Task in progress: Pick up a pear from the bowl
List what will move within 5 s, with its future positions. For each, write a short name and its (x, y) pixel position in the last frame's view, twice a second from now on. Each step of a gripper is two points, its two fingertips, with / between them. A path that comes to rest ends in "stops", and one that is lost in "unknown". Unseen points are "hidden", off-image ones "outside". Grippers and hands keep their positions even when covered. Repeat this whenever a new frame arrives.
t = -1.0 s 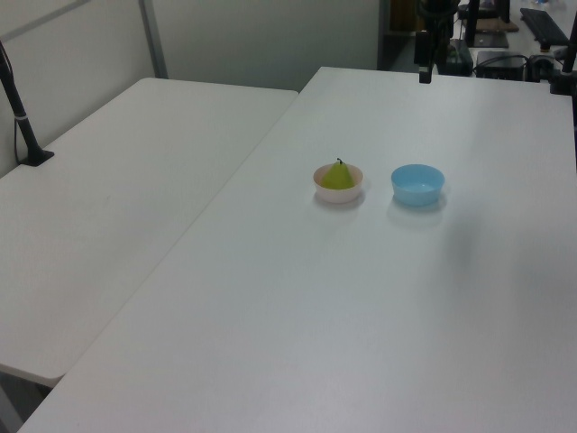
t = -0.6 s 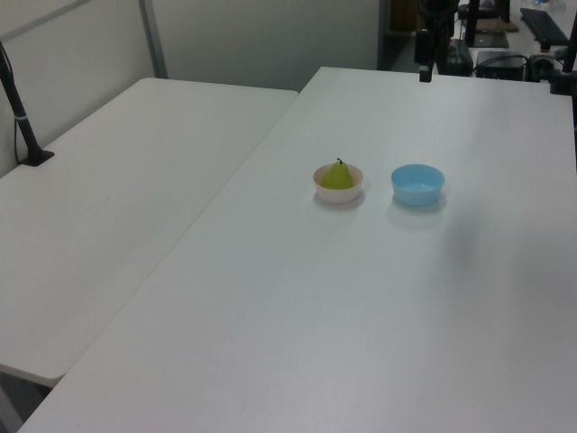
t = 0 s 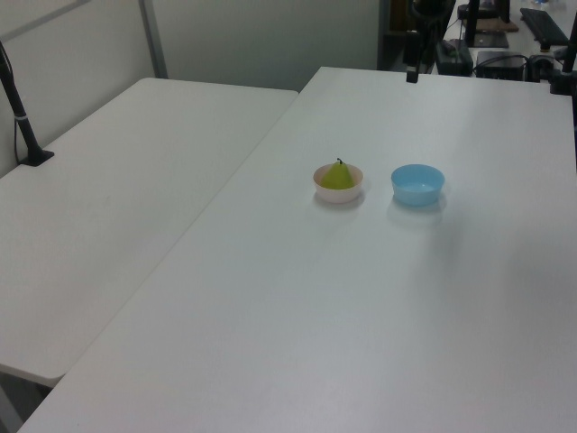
green pear: (337, 180) (337, 180) (337, 180) (337, 180) (337, 180) (337, 180) (336, 178) (339, 152) (352, 128) (354, 128) (354, 136)
gripper: (427, 65)/(412, 82) (388, 93)/(374, 111) (362, 124)/(349, 142) (350, 152)/(339, 172) (342, 166)/(334, 183) (340, 173)/(332, 189) (338, 171)/(331, 186) (342, 146)/(333, 160) (357, 117)/(347, 130) (359, 121)/(349, 133) (358, 131)/(348, 143)

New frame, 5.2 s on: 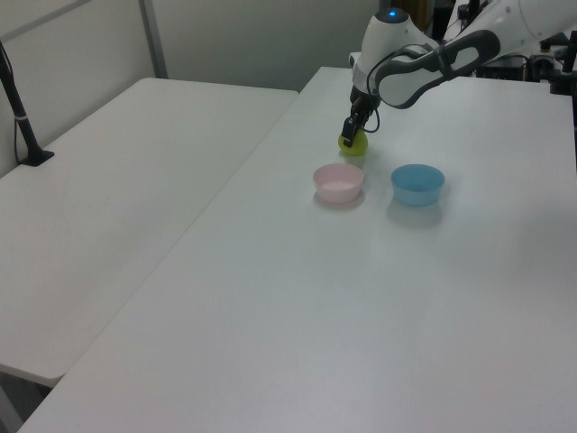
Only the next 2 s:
gripper: (358, 133)/(348, 146) (358, 116)/(342, 133) (362, 100)/(348, 118) (379, 87)/(364, 107) (415, 61)/(400, 80)

